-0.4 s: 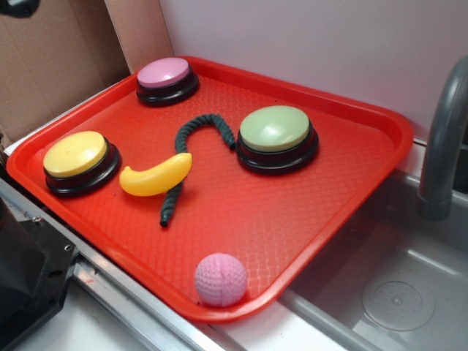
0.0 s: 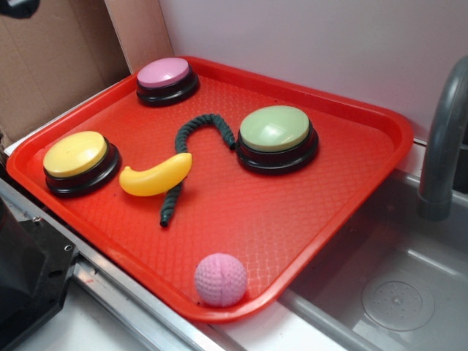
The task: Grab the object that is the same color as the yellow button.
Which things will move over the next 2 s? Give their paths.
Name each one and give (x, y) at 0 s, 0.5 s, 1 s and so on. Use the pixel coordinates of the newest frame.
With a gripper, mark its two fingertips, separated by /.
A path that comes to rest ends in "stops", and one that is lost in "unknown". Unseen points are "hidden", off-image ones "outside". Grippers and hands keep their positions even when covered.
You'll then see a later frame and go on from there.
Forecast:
yellow toy banana: (156, 178) (156, 178) (156, 178) (149, 179) (139, 181)
robot's right gripper: outside/(22, 15) (69, 50)/(95, 86) (150, 124)/(169, 167) (171, 148)/(188, 187) (173, 163)/(183, 187)

